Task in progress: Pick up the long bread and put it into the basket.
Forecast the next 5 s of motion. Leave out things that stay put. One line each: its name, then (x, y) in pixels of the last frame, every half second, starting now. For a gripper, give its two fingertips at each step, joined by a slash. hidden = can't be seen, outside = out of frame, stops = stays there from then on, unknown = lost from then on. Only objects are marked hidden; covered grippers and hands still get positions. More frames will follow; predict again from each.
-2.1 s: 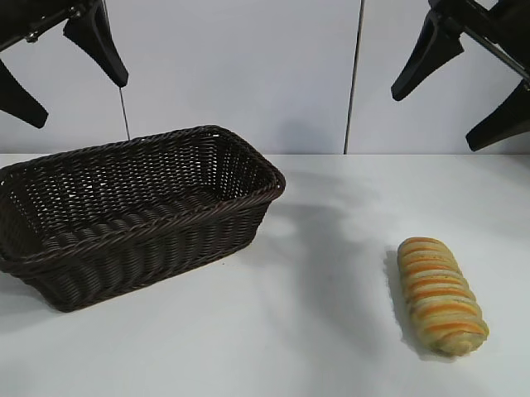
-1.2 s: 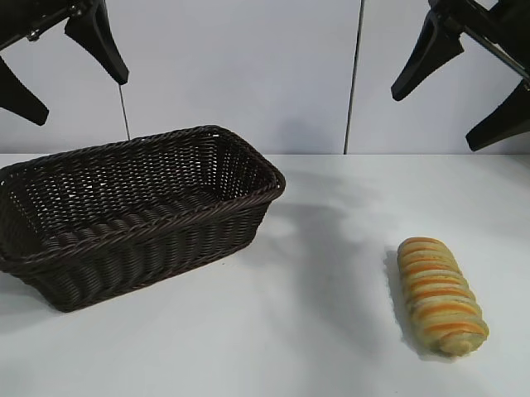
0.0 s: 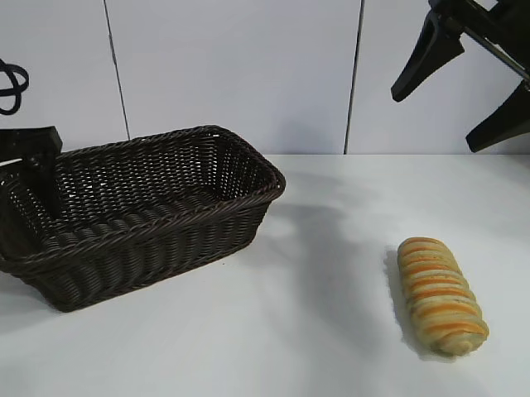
dark wicker basket: (138, 215) (144, 208) (155, 194) (205, 199) (230, 226) stops
left gripper: (57, 218)/(0, 232) (68, 222)/(10, 232) (50, 194)/(29, 198) (104, 204)/(84, 210) (143, 218)/(93, 229) (99, 144)/(35, 156) outside outside outside outside outside

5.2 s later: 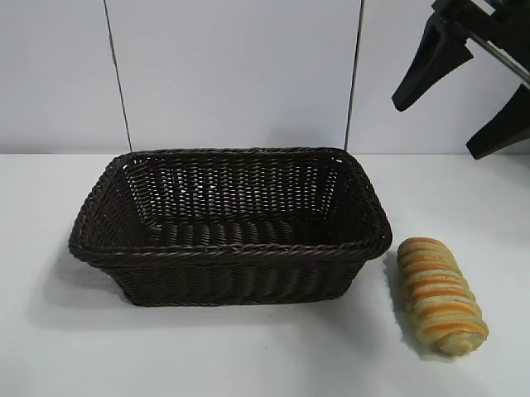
long striped bread: (441, 296) (441, 296) (441, 296) (442, 296) (447, 296) (453, 293) (433, 222) (373, 151) (307, 192) (242, 232) (238, 232)
right gripper: (397, 110)/(475, 158) (400, 113)/(476, 158) (426, 174)/(506, 200) (444, 227)/(522, 238) (442, 262)/(497, 265) (441, 293)/(474, 288) (423, 222)/(450, 216) (363, 152)/(388, 144) (300, 199)/(319, 190) (238, 244)/(251, 232) (207, 185)/(247, 161)

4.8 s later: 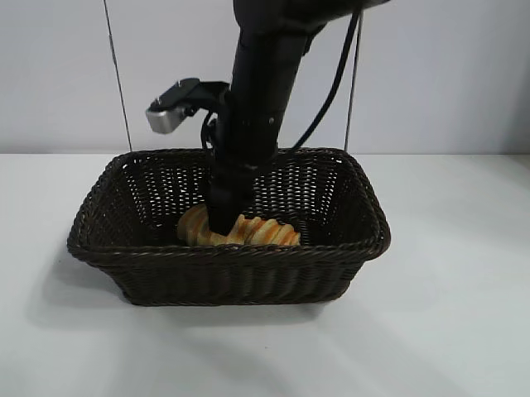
right gripper: (220, 236)/(243, 211) (192, 129)/(252, 108) (258, 96)/(323, 87) (407, 61)/(476, 58) (502, 44)/(528, 43) outside outside outside outside outside outside

